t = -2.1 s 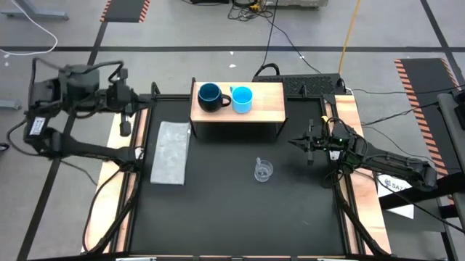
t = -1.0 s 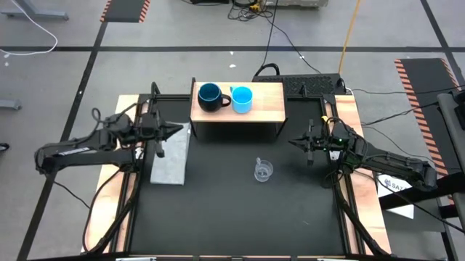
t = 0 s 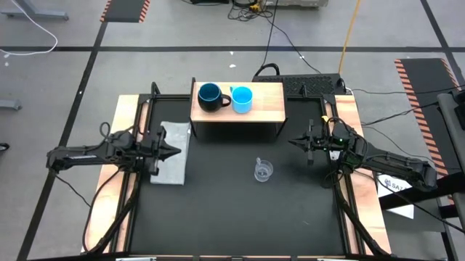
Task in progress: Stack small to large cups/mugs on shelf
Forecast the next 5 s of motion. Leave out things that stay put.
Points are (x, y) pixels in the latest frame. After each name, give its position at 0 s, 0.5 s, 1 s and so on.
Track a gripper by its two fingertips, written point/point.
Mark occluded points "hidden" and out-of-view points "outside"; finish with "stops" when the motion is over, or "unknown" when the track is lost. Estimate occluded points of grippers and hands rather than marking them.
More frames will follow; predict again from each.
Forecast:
left gripper: (181, 150)/(181, 152) (183, 153)/(183, 154) (185, 155)/(185, 157) (185, 155)/(185, 157) (185, 156)/(185, 157) (185, 157)/(185, 158) stops
right gripper: (288, 141)/(288, 142) (288, 144)/(288, 145) (288, 146)/(288, 148) (287, 156)/(287, 157) (280, 162)/(280, 163) (277, 165)/(277, 167) (270, 153)/(270, 155) (271, 154)/(271, 160) (271, 153)/(272, 160) (268, 157)/(270, 165) (265, 161)/(268, 169)

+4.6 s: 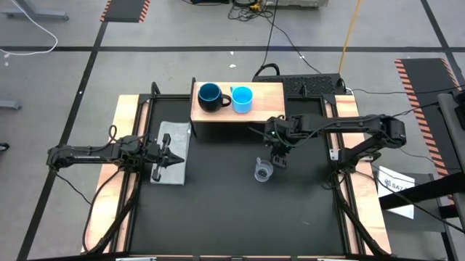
clear plastic cup: (264, 170) (264, 170) (264, 170) (264, 170) (264, 171) (266, 174) (265, 172) (265, 160) (263, 156) (272, 163) (281, 162)
right gripper: (267, 158)/(270, 166) (264, 162)/(267, 170) (262, 164)/(265, 173) (262, 166)/(265, 174) (262, 167)/(265, 175) (264, 169)/(267, 180) (263, 167)/(266, 178) (262, 155)/(265, 166) (261, 152)/(264, 163) (268, 159)/(270, 169) (275, 159)/(278, 169)

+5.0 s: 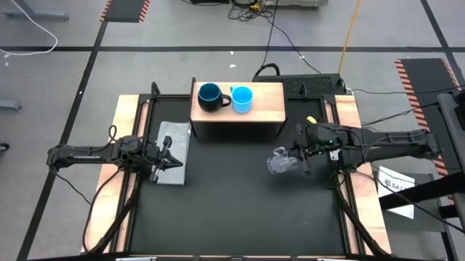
clear plastic cup: (281, 162) (283, 162) (282, 160) (281, 137) (280, 114) (279, 96) (276, 88) (274, 86) (271, 93) (270, 101) (269, 102)
right gripper: (275, 159)/(278, 169) (277, 158)/(279, 168) (276, 157)/(278, 167) (276, 133)/(276, 143) (276, 109)/(274, 119) (275, 91)/(273, 101) (273, 83)/(273, 93) (272, 82)/(272, 91) (271, 89)/(270, 98) (270, 97)/(269, 106) (269, 98)/(268, 106)

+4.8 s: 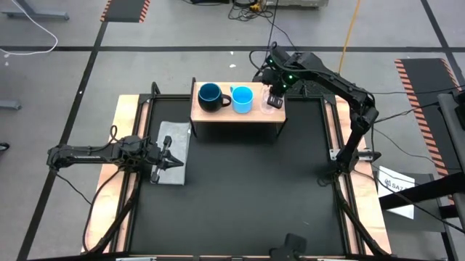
right gripper: (270, 98)/(269, 107) (268, 97)/(268, 104) (267, 97)/(266, 101) (266, 91)/(266, 94) (266, 84)/(266, 87) (264, 81)/(264, 84) (286, 84)/(286, 87) (310, 113)/(310, 115) (319, 138)/(319, 140) (317, 135)/(317, 137) (309, 130)/(309, 131)

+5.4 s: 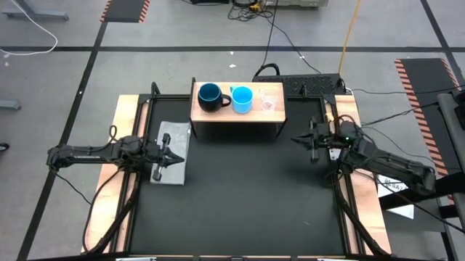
right gripper: (291, 138)/(291, 140) (289, 141)/(289, 142) (288, 144)/(288, 145) (288, 149)/(288, 151) (287, 154)/(287, 157) (286, 157)/(286, 159) (286, 159)/(286, 161) (286, 158)/(286, 159) stops

